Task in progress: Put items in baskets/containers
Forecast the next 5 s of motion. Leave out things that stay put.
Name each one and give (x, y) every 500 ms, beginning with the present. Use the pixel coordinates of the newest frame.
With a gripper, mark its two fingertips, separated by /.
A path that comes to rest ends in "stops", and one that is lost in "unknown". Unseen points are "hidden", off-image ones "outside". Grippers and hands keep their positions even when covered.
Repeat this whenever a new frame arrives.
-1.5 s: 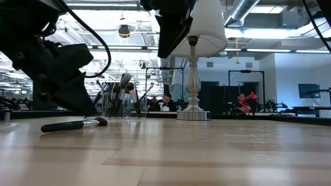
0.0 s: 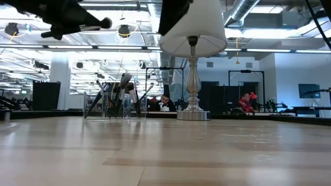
black-handled makeup brush: (77, 29) (78, 32) (80, 35) (80, 33) (82, 34) (87, 37) (90, 35) (91, 35) (93, 36) (103, 48) (121, 57)
robot's left gripper: (100, 28)/(101, 26) (98, 36)/(99, 35) (101, 31)/(101, 30) (101, 28)/(102, 27) (102, 27)/(102, 26) (108, 33)/(108, 33) (109, 29)/(109, 29) (109, 28)/(110, 28) (110, 30)/(111, 30) (110, 35)/(113, 36) (101, 37)/(108, 39)
robot's right gripper: (161, 33)/(163, 35) (158, 2)/(159, 4) (127, 21)/(128, 26) (112, 29)/(114, 34) (113, 27)/(118, 36) (112, 19)/(117, 30) (113, 27)/(119, 38) (113, 23)/(115, 29) (115, 25)/(115, 26) (119, 36)/(120, 36) (130, 42)/(130, 42)

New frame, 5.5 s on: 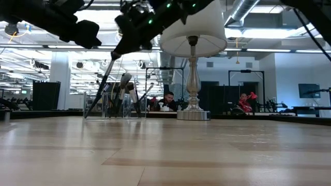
black-handled makeup brush: (107, 75) (102, 91) (101, 95) stops
robot's left gripper: (92, 40)/(100, 43) (91, 40)/(98, 43) (91, 26)/(96, 26) outside outside outside (77, 9)/(73, 5) (84, 30)/(81, 27) (85, 33)/(82, 30) stops
robot's right gripper: (114, 53)/(114, 53) (111, 69)/(113, 70) (125, 35)/(130, 39) outside outside (278, 3)/(270, 11) (274, 16)/(265, 24) (275, 18)/(266, 25) (271, 28)/(263, 33) (268, 39)/(261, 43) (268, 39)/(261, 43)

